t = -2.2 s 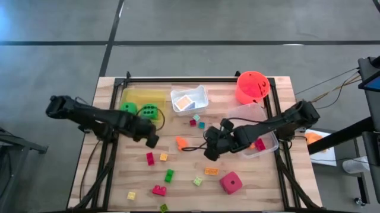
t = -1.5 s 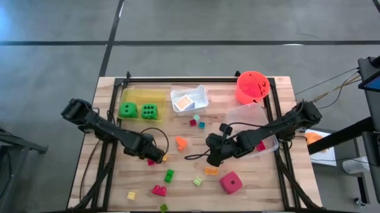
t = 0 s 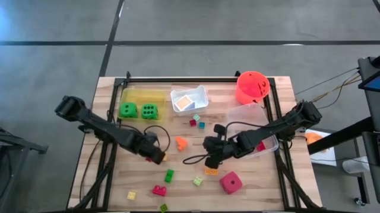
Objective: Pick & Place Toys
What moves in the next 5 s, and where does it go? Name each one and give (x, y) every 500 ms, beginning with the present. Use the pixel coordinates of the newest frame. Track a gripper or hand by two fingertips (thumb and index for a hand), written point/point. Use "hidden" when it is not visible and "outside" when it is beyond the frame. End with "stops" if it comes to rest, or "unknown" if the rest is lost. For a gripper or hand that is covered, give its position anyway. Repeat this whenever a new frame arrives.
pink toy brick: (150, 158) (164, 131) (170, 130) (172, 131) (174, 130) (177, 131) (179, 131) (181, 130) (194, 127) (223, 123) (242, 123)
robot's left gripper: (152, 151)/(156, 153) (167, 127)/(169, 131) (176, 128)/(175, 133) (176, 129)/(175, 134) (176, 127)/(175, 133) (183, 130)/(182, 136) (183, 130)/(182, 136) (184, 128)/(182, 138) (176, 120)/(176, 133) (165, 120)/(169, 132) (164, 117)/(169, 128)
robot's right gripper: (203, 144)/(203, 144) (189, 137)/(191, 131) (176, 134)/(181, 121) (176, 139)/(180, 125) (179, 140)/(181, 125) (173, 139)/(175, 124) (173, 135)/(174, 128) (173, 136)/(174, 130) (185, 134)/(186, 129) (225, 130)/(227, 126) (245, 130)/(246, 126)

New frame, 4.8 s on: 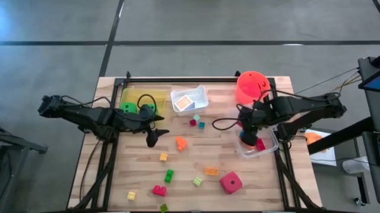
blue toy brick: (246, 135) (246, 135) hidden hidden hidden (244, 136) (243, 140) (243, 146) stops

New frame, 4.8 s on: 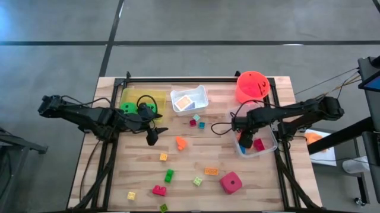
robot's right gripper: (245, 135)/(246, 130) (245, 138)/(247, 132) (243, 140)/(248, 129) (245, 140)/(250, 128) (244, 142)/(249, 129) (228, 154)/(230, 138) (217, 168)/(215, 152) (216, 177)/(213, 162) (216, 177)/(214, 167) (214, 176)/(213, 169) (213, 177)/(212, 172)

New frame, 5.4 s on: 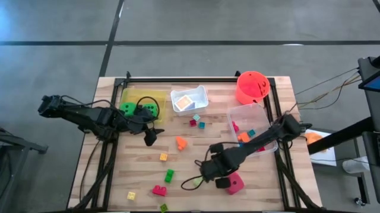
robot's right gripper: (216, 169)/(215, 164) (232, 146)/(233, 140) (245, 132)/(246, 127) (247, 130)/(249, 126) (246, 134)/(247, 130) (245, 138)/(246, 133) (244, 140)/(245, 136) (243, 141)/(244, 137) (243, 143)/(245, 136) (243, 145)/(245, 135) (242, 143)/(244, 133)

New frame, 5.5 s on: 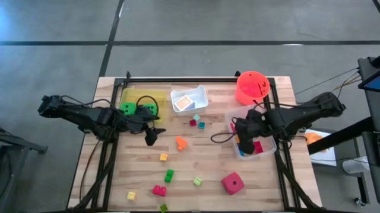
small yellow toy brick: (163, 157) (163, 157) (163, 157) (163, 157) (163, 157) hidden hidden hidden (180, 149) (183, 138) (184, 135)
passerby's hand: outside outside outside (59, 175)/(66, 177) outside outside (99, 13)/(102, 15) outside outside outside outside
robot's left gripper: (160, 118)/(165, 129) (162, 118)/(167, 129) (166, 128)/(168, 140) (156, 137)/(162, 147) (158, 147)/(158, 156) (164, 153)/(163, 162) (164, 154)/(163, 160) (167, 155)/(167, 160) (182, 147)/(181, 152) (186, 137)/(184, 142) (187, 137)/(185, 142)
robot's right gripper: (240, 140)/(243, 128) (234, 158)/(236, 145) (229, 166)/(231, 152) (229, 166)/(231, 153) (229, 167)/(231, 154) (227, 169)/(229, 156) (227, 170)/(228, 156) (222, 167)/(224, 153) (208, 158)/(211, 146) (195, 150)/(197, 138) (186, 145)/(188, 132)

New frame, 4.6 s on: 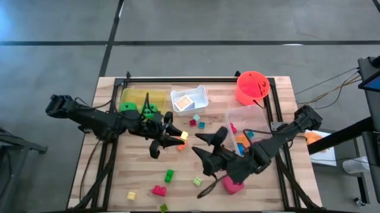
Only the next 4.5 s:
robot's left gripper: (186, 137)/(185, 142) (188, 135)/(186, 140) (188, 134)/(186, 139) (188, 133)/(186, 138) (190, 128)/(184, 142) (185, 121)/(185, 136) (169, 117)/(173, 130) (164, 120)/(168, 134) (160, 114)/(165, 128) (160, 114)/(165, 128)
robot's right gripper: (193, 148)/(195, 136) (185, 145)/(187, 132) (182, 140)/(184, 129) (181, 136)/(182, 130) (182, 136)/(183, 130) (189, 134)/(190, 128) (223, 132)/(224, 126) (245, 127)/(246, 121) (247, 132)/(248, 127) (244, 133)/(245, 128)

